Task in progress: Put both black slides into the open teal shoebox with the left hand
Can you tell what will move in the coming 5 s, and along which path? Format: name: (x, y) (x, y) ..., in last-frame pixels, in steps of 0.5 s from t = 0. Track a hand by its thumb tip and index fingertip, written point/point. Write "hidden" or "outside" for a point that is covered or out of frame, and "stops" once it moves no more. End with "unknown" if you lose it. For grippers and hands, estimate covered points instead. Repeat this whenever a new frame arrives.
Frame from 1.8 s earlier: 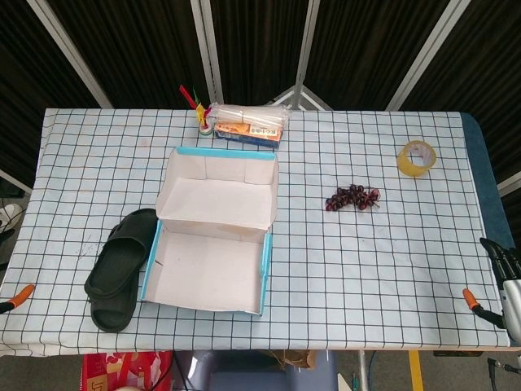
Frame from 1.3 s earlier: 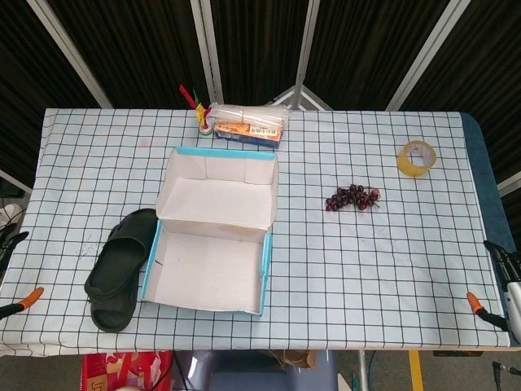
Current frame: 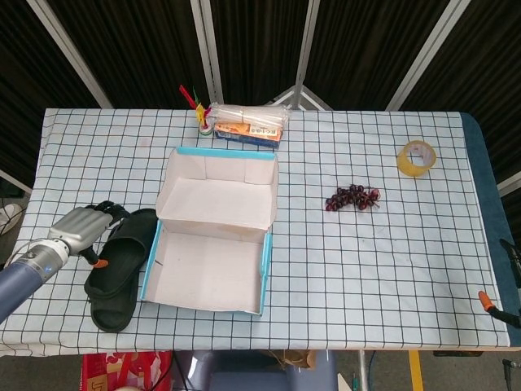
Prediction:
black slide sandal: (122, 253) (122, 253) (122, 253) (121, 252) (122, 253) (122, 257) (117, 260) (106, 254) (73, 224) (103, 192) (171, 209)
left robot hand: (107, 263)/(131, 217) (118, 257)/(138, 217) (131, 253)/(147, 218) (133, 252)/(150, 218) (138, 253)/(151, 222) (139, 253)/(151, 226) (131, 250)/(145, 226) (119, 241)/(132, 215) (93, 214)/(111, 181) (144, 194)/(169, 173) (206, 223)/(231, 205)

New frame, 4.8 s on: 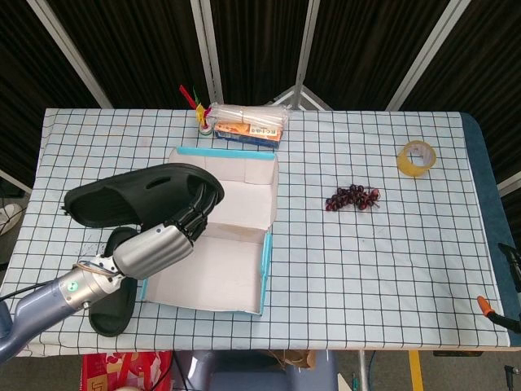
black slide sandal: (149, 196) (205, 228) (212, 233) (220, 231) (222, 239) (221, 245) (220, 250) (216, 254) (212, 254) (208, 256) (205, 257)
left robot hand: (189, 213)/(214, 195) (232, 238)/(256, 218) (239, 244)/(263, 226) (248, 248)/(273, 234) (249, 256)/(273, 244) (247, 257)/(269, 247) (244, 260)/(267, 249) (240, 261)/(262, 251) (237, 259)/(259, 250) (236, 260)/(256, 251) (235, 261)/(254, 252)

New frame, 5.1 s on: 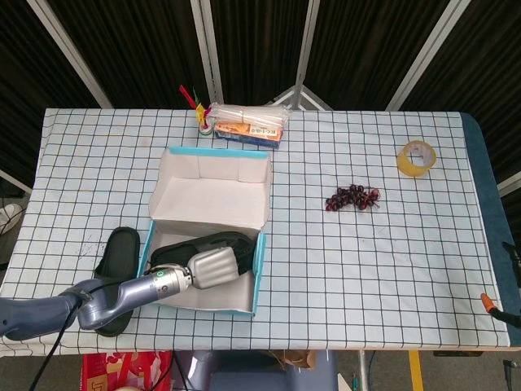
left robot hand: (234, 261)/(253, 252) (233, 257)/(252, 248) (228, 255)/(252, 248) (217, 255)/(248, 238) (172, 263)/(202, 227) (111, 298)/(129, 244) (88, 313)/(99, 261) (107, 327)/(112, 278) (103, 327)/(107, 278) (101, 323)/(106, 275) (103, 319)/(108, 271)

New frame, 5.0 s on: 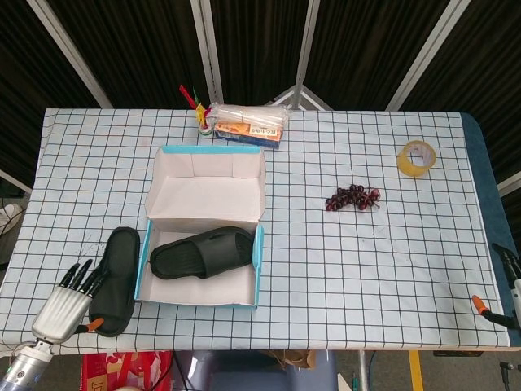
black slide sandal: (115, 283) (115, 283) (112, 283) (107, 276) (54, 247) (128, 227) (171, 255) (197, 277) (190, 281) (189, 280) (198, 274)
left robot hand: (103, 319)/(108, 271) (104, 318)/(112, 270) (92, 313)/(104, 276) (83, 308)/(98, 271) (27, 290)/(33, 255) (85, 244)/(120, 247) (123, 262)/(182, 264) (156, 272)/(216, 288) (150, 275)/(205, 288) (152, 275)/(203, 288) (162, 272)/(213, 284)

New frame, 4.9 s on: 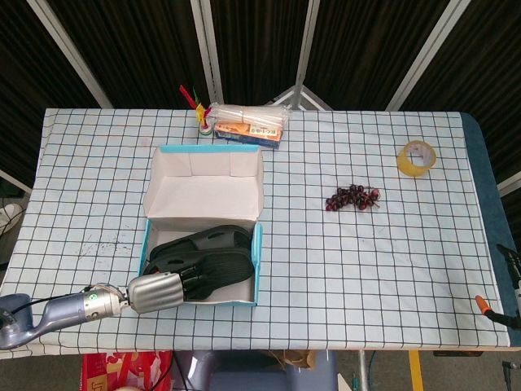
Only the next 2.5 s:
left robot hand: (160, 271)/(212, 284) (165, 274)/(217, 285) (161, 271)/(215, 283) (153, 271)/(209, 282) (154, 271)/(200, 281) (96, 267)/(107, 236)

